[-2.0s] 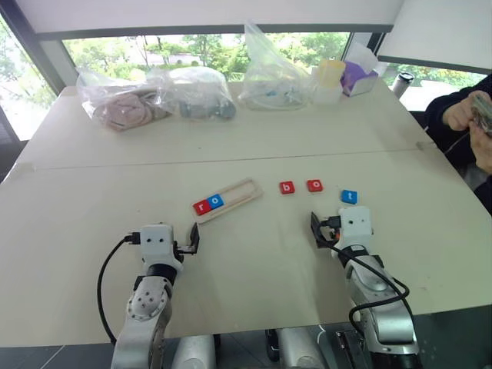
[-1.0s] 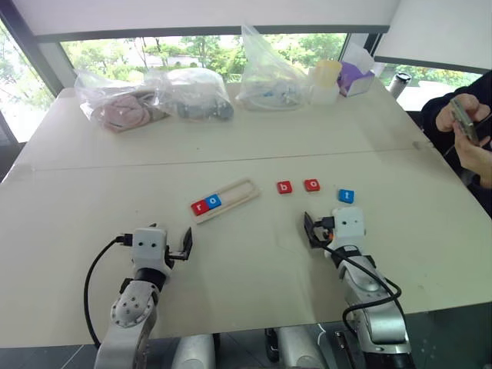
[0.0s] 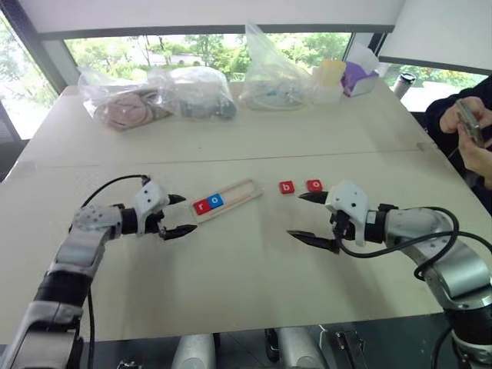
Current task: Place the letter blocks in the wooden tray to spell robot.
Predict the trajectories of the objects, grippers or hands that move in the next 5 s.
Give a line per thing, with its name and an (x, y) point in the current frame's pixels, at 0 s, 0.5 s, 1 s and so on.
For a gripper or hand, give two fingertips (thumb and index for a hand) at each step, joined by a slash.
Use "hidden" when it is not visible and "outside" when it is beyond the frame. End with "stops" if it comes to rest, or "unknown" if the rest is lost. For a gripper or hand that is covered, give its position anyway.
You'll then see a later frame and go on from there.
wooden tray: (226, 201) (228, 200) (234, 198) (235, 200) (251, 235) (256, 241) (246, 241) (224, 248) (231, 244) stops
red letter r block: (201, 207) (204, 206) (210, 204) (211, 206) (223, 236) (226, 240) (216, 240) (194, 248) (201, 244) stops
blue letter o block: (215, 201) (217, 200) (223, 199) (224, 201) (238, 233) (243, 239) (232, 238) (210, 245) (218, 242) stops
red letter b block: (287, 187) (288, 187) (294, 188) (294, 188) (293, 189) (293, 189) (281, 188) (258, 188) (267, 187) (265, 186) (272, 191)
red letter o block: (314, 185) (316, 185) (321, 187) (321, 188) (321, 188) (321, 188) (307, 185) (285, 184) hidden (293, 182) (291, 182)
left gripper: (186, 199)/(198, 226) (199, 195)/(207, 223) (206, 194)/(214, 221) (208, 198)/(214, 221) (222, 224)/(222, 253) (226, 225)/(225, 259) (215, 224)/(213, 258) (165, 237)/(168, 271) (186, 200)/(198, 231) (195, 195)/(209, 227) (198, 197)/(213, 228)
right gripper: (298, 197)/(287, 231) (299, 198)/(285, 232) (301, 195)/(285, 229) (300, 195)/(284, 230) (300, 192)/(284, 228) (300, 191)/(285, 228) (298, 188)/(284, 224) (288, 178)/(268, 203) (267, 181)/(249, 195) (266, 181)/(249, 191) (275, 186)/(266, 195)
hand on the left: (458, 115)/(467, 106) (460, 115)/(469, 106) (468, 118)/(477, 108) (467, 118)/(476, 109) (468, 118)/(477, 109) (468, 118)/(476, 109) (446, 111)/(454, 102) (414, 101)/(423, 93) (430, 101)/(438, 95) (427, 101)/(436, 94) (425, 100)/(433, 93)
hand on the right: (490, 140)/(459, 124) (490, 141)/(461, 124) (490, 146)/(469, 129) (490, 146)/(468, 129) (490, 146)/(469, 129) (490, 146)/(468, 127) (481, 138)/(446, 121) (452, 125)/(417, 111) (470, 128)/(433, 113) (466, 127)/(429, 112) (463, 125)/(426, 111)

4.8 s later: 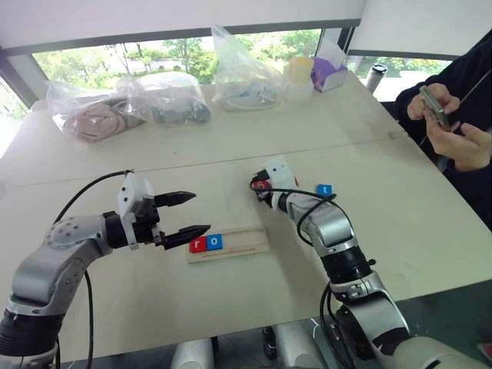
red letter b block: (261, 187) (288, 198) (304, 216) (316, 231) (316, 230) (317, 230) (313, 230) (293, 226) (263, 226) (246, 231) (238, 234)
left gripper: (197, 194)/(211, 226) (201, 200)/(215, 231) (208, 202)/(222, 234) (214, 206)/(227, 238) (213, 210)/(226, 242) (212, 213)/(226, 246) (211, 214)/(226, 248) (210, 215)/(225, 248) (198, 218)/(213, 252) (190, 220)/(206, 253) (191, 220)/(207, 253)
right gripper: (264, 181)/(256, 191) (291, 192)/(281, 201) (304, 207)/(289, 220) (314, 218)/(294, 234) (314, 218)/(306, 242) (314, 218)/(317, 250) (311, 220)/(315, 243) (293, 217)/(295, 234) (263, 217)/(265, 235) (246, 222)/(249, 239) (239, 226)/(241, 243)

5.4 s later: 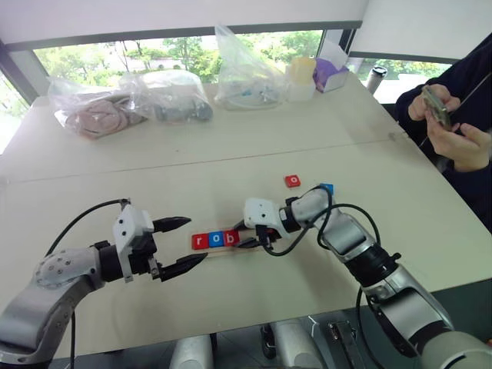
red letter o block: (292, 181) (292, 181) hidden (293, 181) (295, 186) (300, 200) (310, 226) (311, 228) (312, 228) (301, 226) (271, 229)
left gripper: (192, 220)/(208, 253) (194, 219)/(211, 253) (197, 218)/(213, 252) (201, 216)/(217, 250) stops
right gripper: (233, 228)/(235, 245) (232, 217)/(235, 245) (257, 171)/(245, 199) (291, 165)/(272, 178) (298, 177)/(285, 187) (303, 194)/(294, 203) (311, 217)/(297, 231) (313, 214)/(305, 243) (309, 212)/(311, 246) (300, 215)/(302, 238) (274, 220)/(274, 238)

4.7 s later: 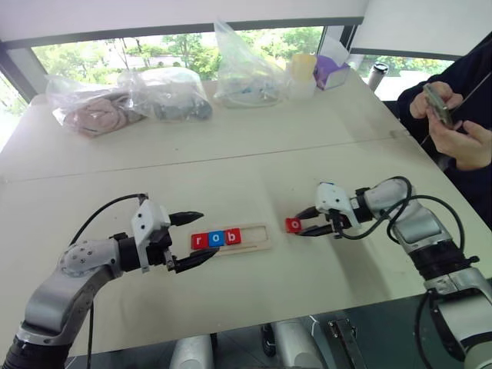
red letter r block: (200, 241) (200, 241) (201, 241) (201, 241) (206, 232) stops
red letter o block: (293, 225) (256, 231) (249, 235) (250, 234) (256, 239) stops
blue letter t block: (327, 188) (327, 188) (327, 188) (327, 188) (327, 188) hidden (327, 188) (326, 188) (333, 197) (331, 215) (329, 234)
left gripper: (204, 214)/(220, 248) (204, 216)/(220, 251) (207, 220)/(221, 255) (207, 219)/(221, 254) (206, 218)/(221, 253) (210, 218)/(225, 253) (215, 216)/(229, 252) (221, 214)/(234, 251) (228, 218)/(240, 254) (226, 219)/(237, 255) (224, 220)/(235, 257)
right gripper: (295, 217)/(296, 234) (259, 223)/(259, 241) (251, 226)/(252, 244) (252, 224)/(253, 242) (250, 210)/(255, 243) (281, 181)/(274, 212) (317, 181)/(305, 194) (332, 181)/(314, 191) (337, 191)/(327, 201) (335, 203)/(328, 222) (333, 214)/(330, 244)

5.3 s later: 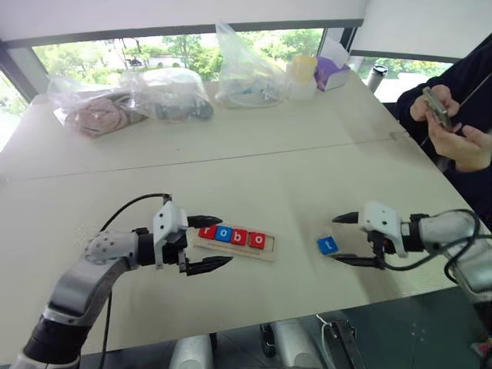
blue letter t block: (327, 245) (322, 244) (308, 241) (277, 242) (273, 243) (269, 241) (268, 242) (266, 242) (266, 240) (269, 235) (269, 233)
left gripper: (223, 221)/(233, 258) (214, 220)/(227, 256) (211, 218)/(225, 254) stops
right gripper: (332, 221)/(331, 257) (320, 227)/(323, 254) (308, 233)/(309, 251) (279, 233)/(277, 252) (274, 234)/(272, 252) (269, 233)/(269, 251) (268, 233)/(267, 251) (266, 234)/(265, 251) (267, 229)/(264, 249) (271, 217)/(268, 248) (274, 209)/(270, 243)

